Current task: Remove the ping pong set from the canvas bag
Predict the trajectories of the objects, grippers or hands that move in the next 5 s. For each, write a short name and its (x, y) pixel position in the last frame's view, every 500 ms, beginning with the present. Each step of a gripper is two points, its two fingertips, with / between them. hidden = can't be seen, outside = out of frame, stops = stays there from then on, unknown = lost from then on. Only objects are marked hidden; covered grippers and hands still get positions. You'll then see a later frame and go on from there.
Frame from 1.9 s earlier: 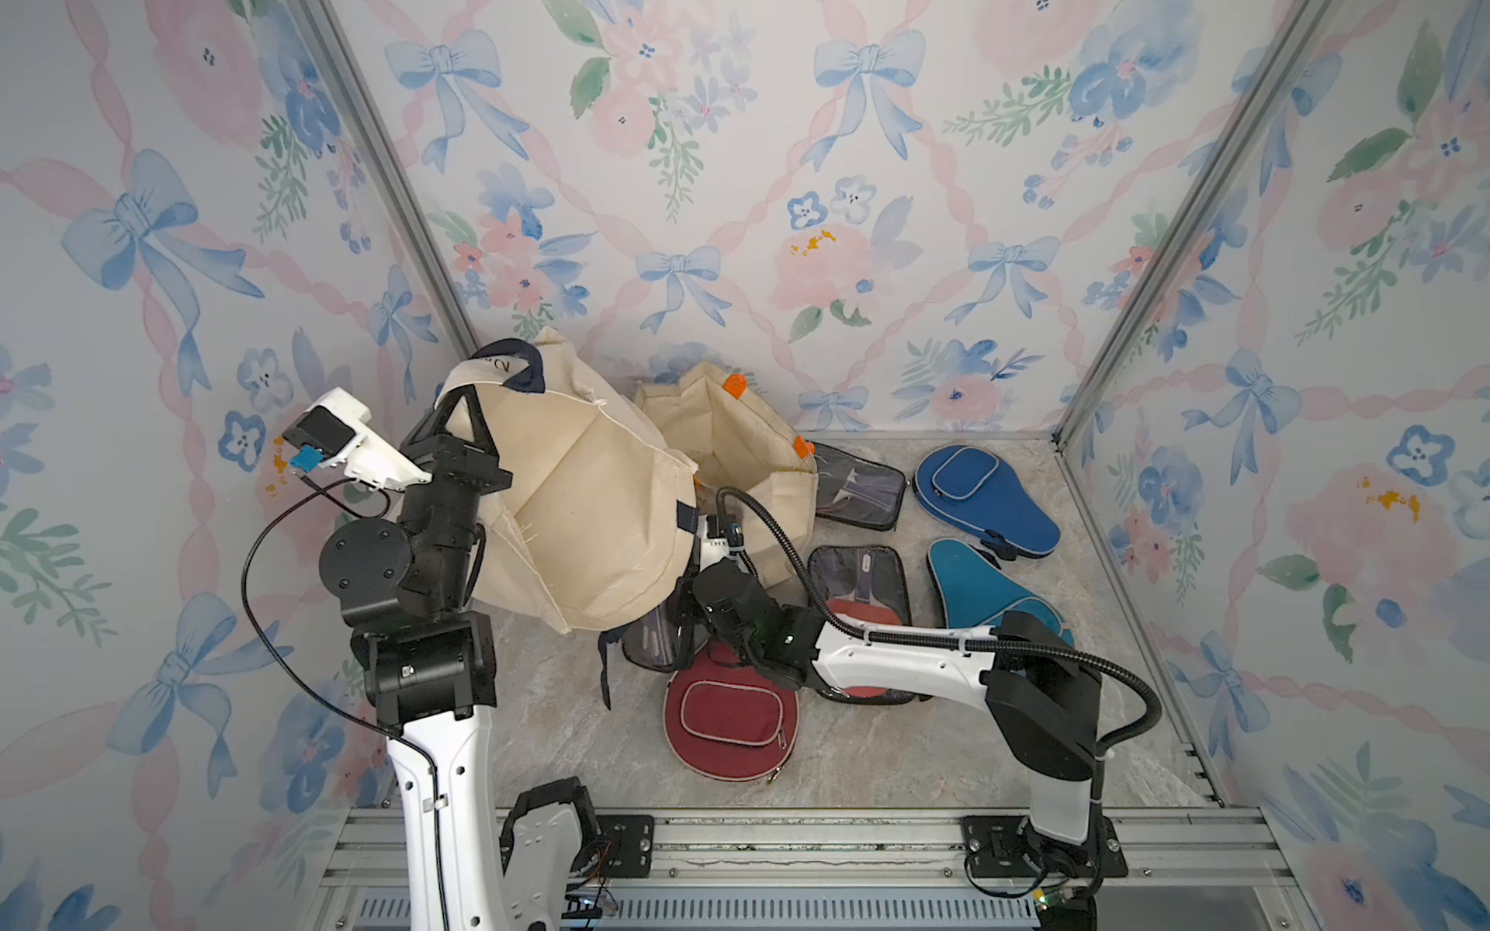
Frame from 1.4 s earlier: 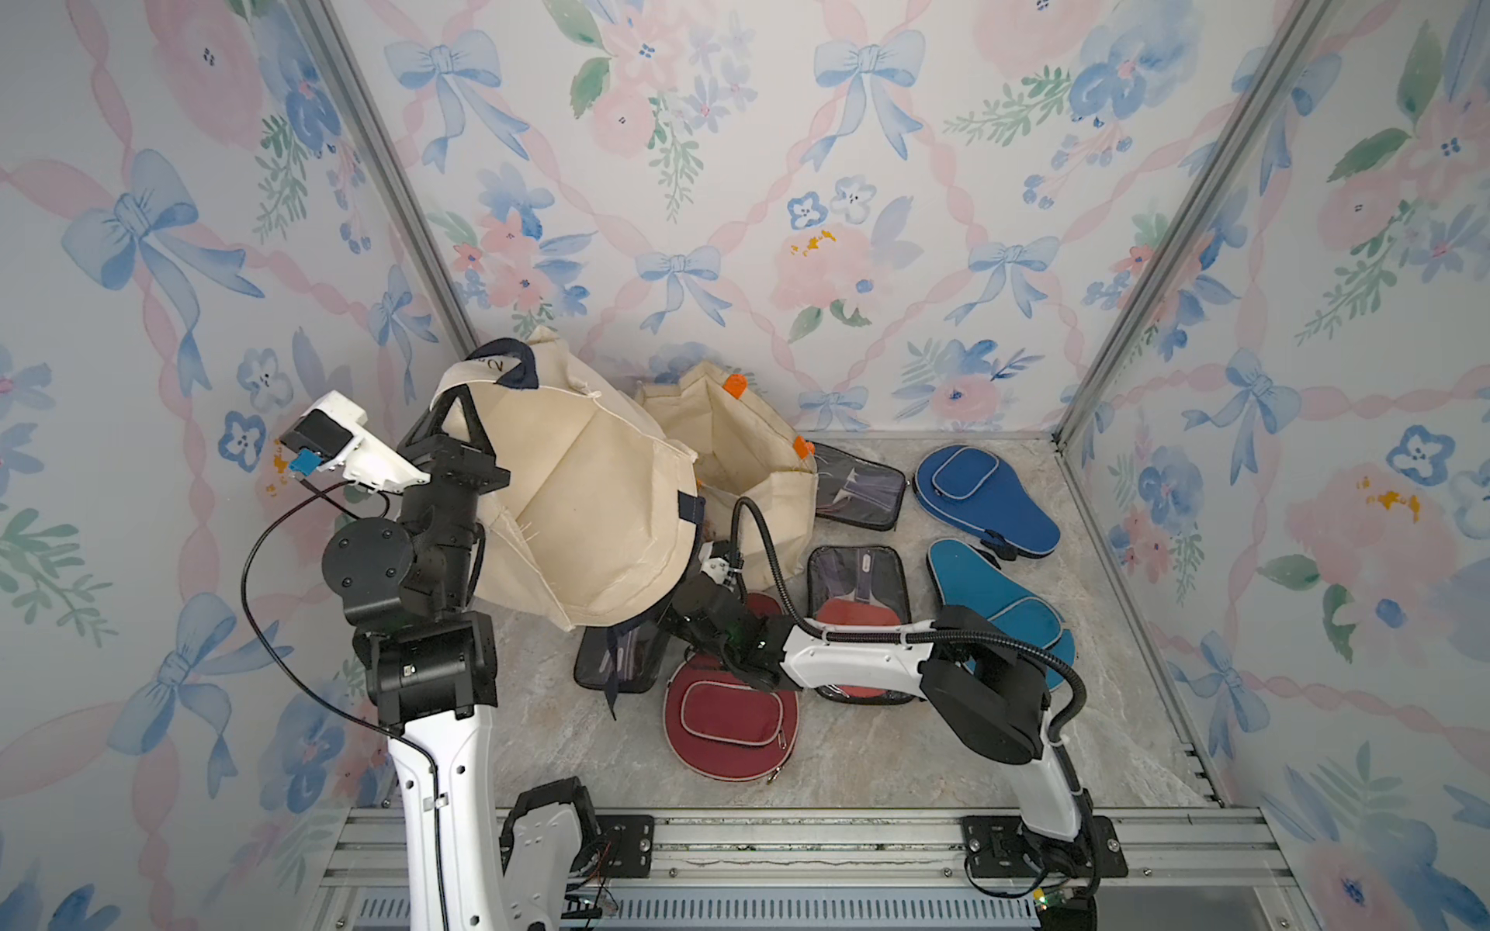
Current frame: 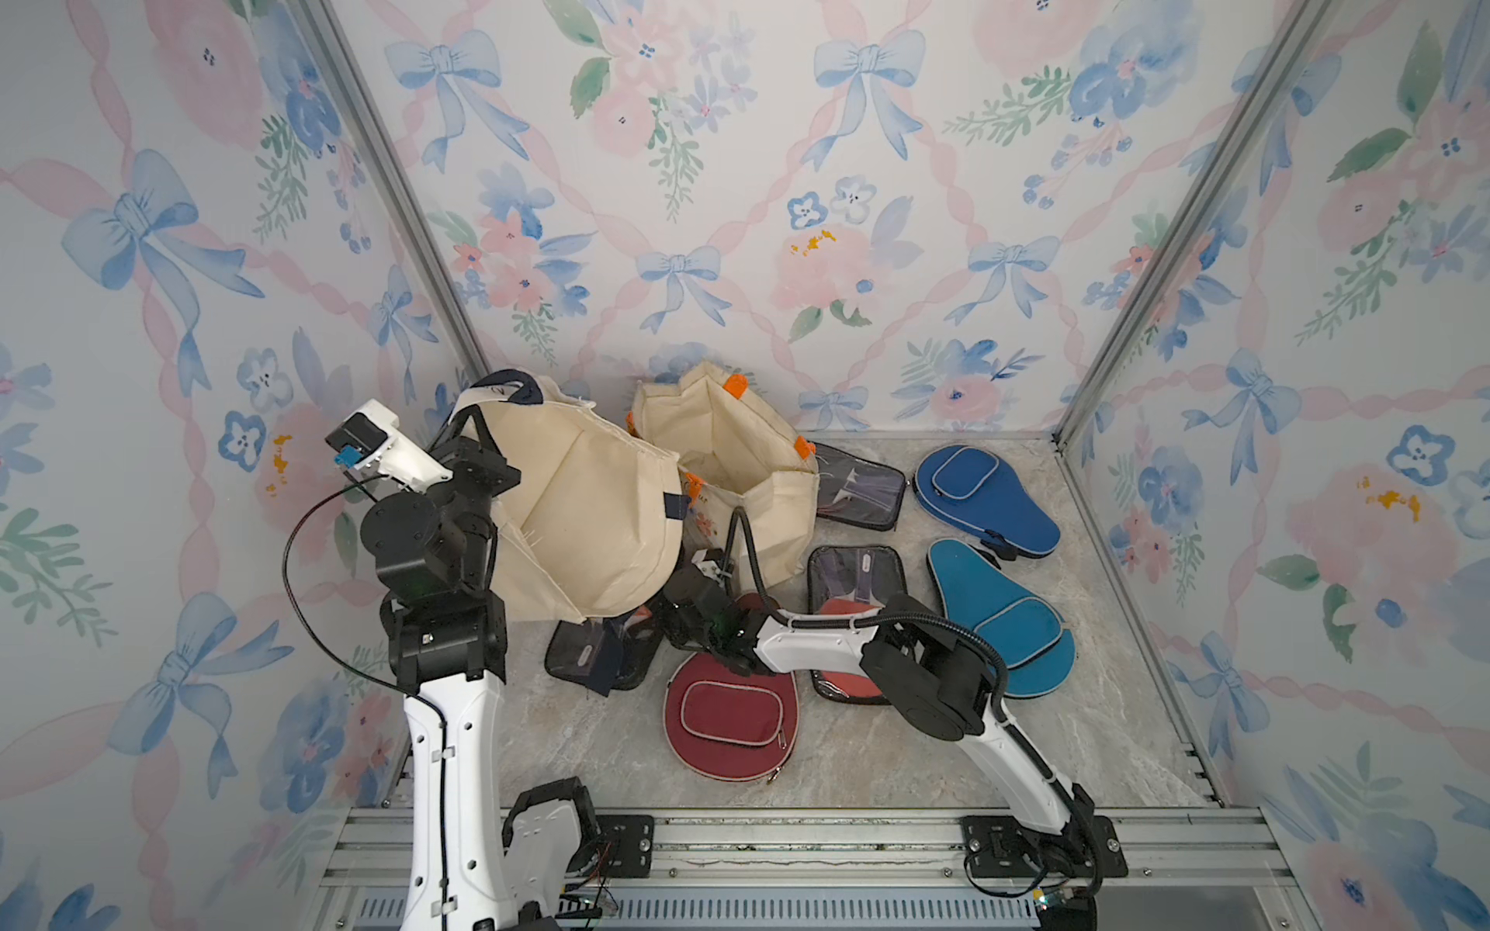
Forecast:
canvas bag with navy handles: (568, 500) (568, 503) (568, 503) (566, 505) (566, 505) (566, 505) (566, 505) (563, 503) (552, 493) (546, 493) (537, 488)
robot's left gripper: (472, 408)/(474, 406) (477, 410)/(479, 408) (479, 411)/(482, 409) (485, 415)/(487, 413) (486, 416)/(488, 414) (488, 418)/(491, 416) (487, 415)/(489, 413) (487, 415)/(489, 413) (492, 422)/(494, 420) (489, 428)/(492, 426) (476, 446)/(478, 444)
robot's right gripper: (628, 573)/(657, 608) (629, 565)/(663, 596) (648, 568)/(692, 587) (649, 567)/(697, 577) (615, 533)/(646, 542) (628, 548)/(654, 552) (649, 552)/(674, 559) (632, 537)/(643, 542) (598, 494)/(599, 494) (587, 481)/(587, 481) (583, 459)/(583, 459)

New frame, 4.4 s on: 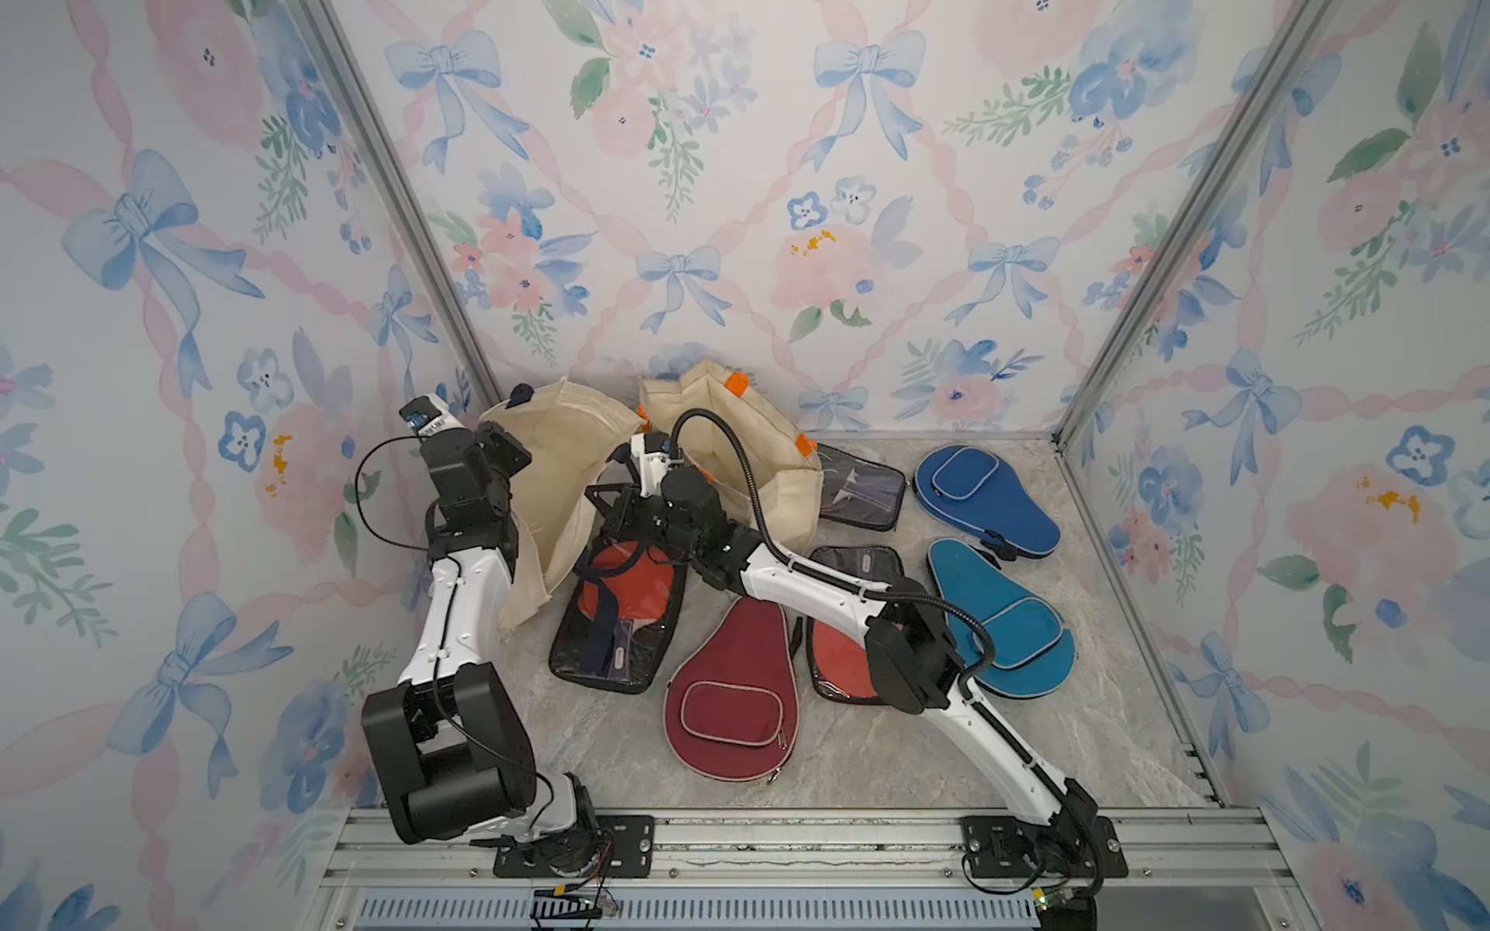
canvas bag with navy handles: (547, 493) (538, 489) (526, 490) (514, 496) (502, 502) (499, 503) (494, 501) (491, 501) (484, 505) stops
robot's left gripper: (490, 428)/(493, 426) (478, 439)/(480, 437) (461, 466)/(464, 465) (436, 476)/(474, 440) (411, 459)/(462, 417) (448, 430)/(509, 403) (534, 422)/(603, 419) (615, 482)/(677, 491) (586, 540)/(643, 540) (589, 556)/(646, 555) (576, 567)/(635, 560)
robot's right gripper: (588, 488)/(589, 488) (582, 458)/(582, 458) (576, 454)/(595, 452) (564, 468)/(610, 453) (594, 476)/(639, 447) (640, 480)/(682, 451) (767, 457)/(821, 430) (912, 501)/(980, 489) (968, 539)/(1036, 538) (964, 564)/(1026, 563) (966, 575)/(1024, 577)

